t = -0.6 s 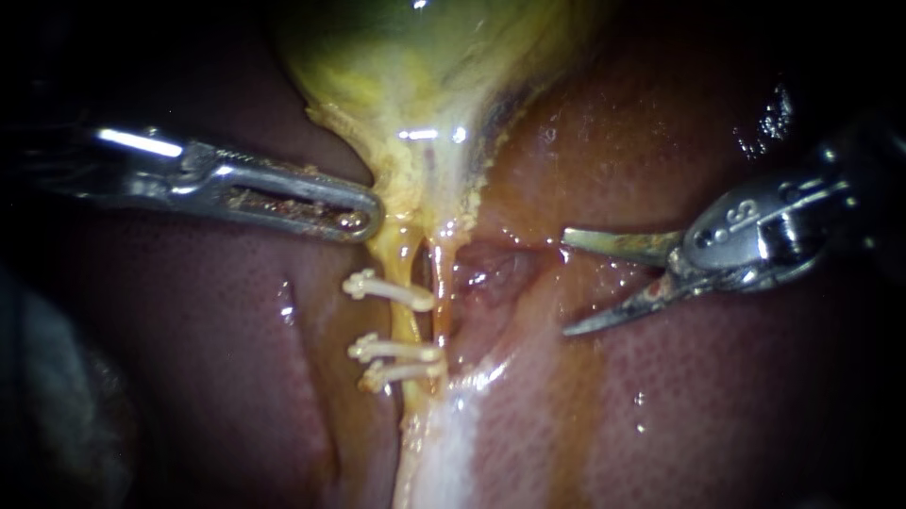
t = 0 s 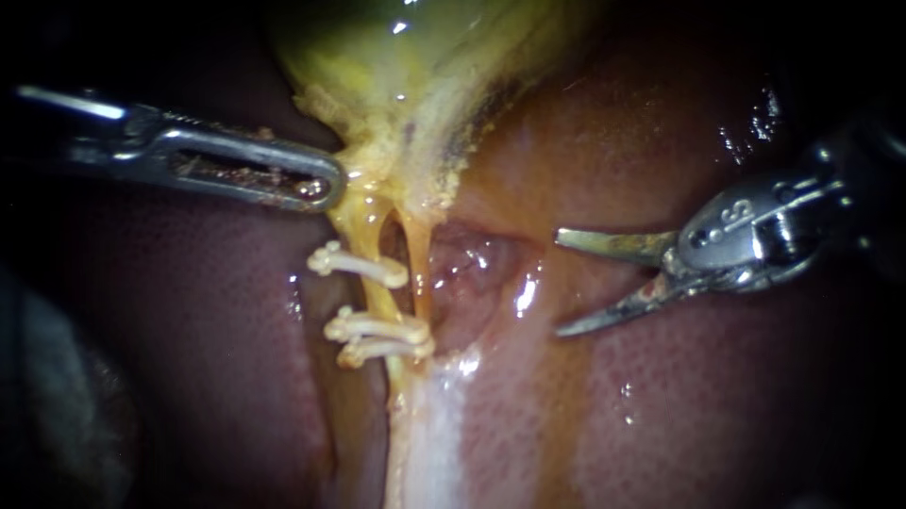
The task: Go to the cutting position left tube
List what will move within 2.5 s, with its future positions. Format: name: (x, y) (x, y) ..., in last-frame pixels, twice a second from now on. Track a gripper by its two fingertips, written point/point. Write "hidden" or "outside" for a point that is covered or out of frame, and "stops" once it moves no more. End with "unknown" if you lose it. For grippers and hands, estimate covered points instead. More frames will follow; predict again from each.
right gripper: (555, 235)/(555, 334) (435, 280)/(430, 373) (388, 294)/(377, 375) (395, 293)/(366, 368) (344, 287)/(318, 361) (273, 280)/(259, 355)

